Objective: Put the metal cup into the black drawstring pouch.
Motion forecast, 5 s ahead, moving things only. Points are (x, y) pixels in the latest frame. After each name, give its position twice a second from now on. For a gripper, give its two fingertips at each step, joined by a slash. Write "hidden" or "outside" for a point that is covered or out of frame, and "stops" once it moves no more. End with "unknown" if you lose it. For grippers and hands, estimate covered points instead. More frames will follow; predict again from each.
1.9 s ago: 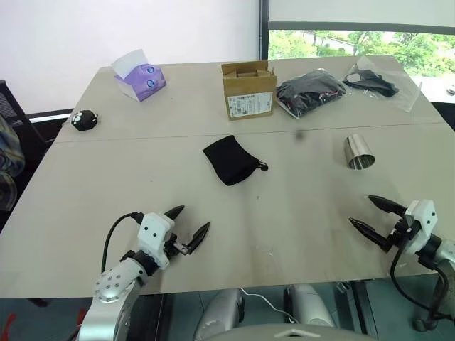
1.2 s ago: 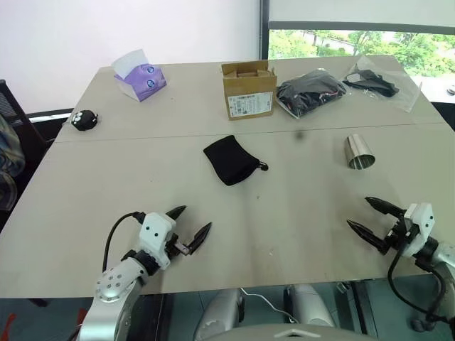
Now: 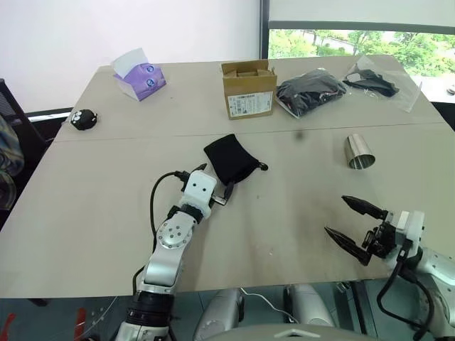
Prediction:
black drawstring pouch: (232, 160) (232, 158) (232, 157) (244, 153) (246, 154) (252, 153) (261, 151) (262, 143) (261, 134) (260, 124) (259, 143)
shiny metal cup: (359, 151) (359, 151) (359, 151) (359, 151) (359, 151) (349, 130) (285, 161) (269, 158) (269, 144) (269, 129) hidden
left gripper: (207, 163)/(233, 181) (216, 168)/(229, 177) (221, 173)/(225, 176) (228, 154)/(232, 157) (228, 153)/(232, 155) (234, 149)/(239, 152) (245, 143)/(249, 146) (254, 143)/(258, 146) (263, 145)/(267, 149) (272, 148)/(276, 151) (257, 147)/(261, 151)
right gripper: (324, 227)/(341, 196) (326, 219)/(346, 191) (328, 214)/(349, 188) (356, 173)/(362, 166) (361, 160)/(364, 157) (353, 140)/(356, 136) (298, 166)/(301, 162) (283, 164)/(287, 159) (282, 152)/(286, 147) (281, 139)/(285, 135) (291, 148)/(299, 142)

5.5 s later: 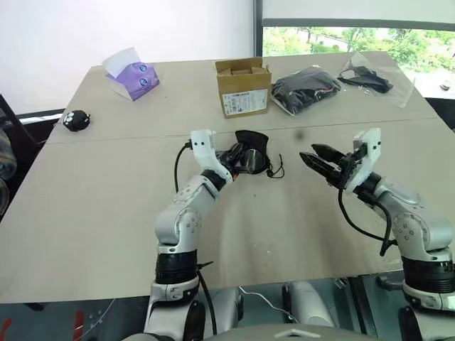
black drawstring pouch: (252, 151) (253, 152) (252, 152) (251, 154) (251, 152) (250, 146) (280, 142) (279, 143) (267, 146) (273, 140) (292, 124)
left gripper: (240, 143)/(245, 147) (242, 144)/(246, 148) (240, 148)/(245, 151) (239, 152)/(243, 155) (238, 152)/(242, 155) (239, 148)/(243, 151) (242, 101)/(263, 110) (251, 85)/(277, 97) (260, 90)/(275, 97) (255, 103)/(267, 108) (237, 121)/(257, 130)
right gripper: (299, 153)/(311, 145) (279, 177)/(288, 164) (276, 162)/(288, 151) (276, 161)/(285, 152) (279, 142)/(283, 137) (284, 87)/(288, 85) (279, 42)/(284, 41) (264, 27)/(270, 26) (252, 31)/(258, 30) (261, 19)/(267, 18) outside

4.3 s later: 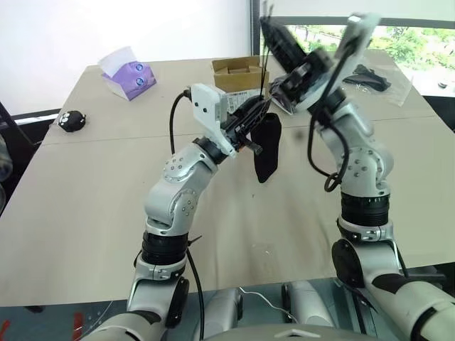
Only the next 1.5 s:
black drawstring pouch: (266, 147) (285, 130) (319, 132) (346, 141)
left gripper: (262, 95)/(270, 99) (245, 113)/(261, 121) (232, 118)/(252, 125) (227, 114)/(247, 121)
right gripper: (261, 19)/(267, 18) outside outside (364, 0)/(371, 0)

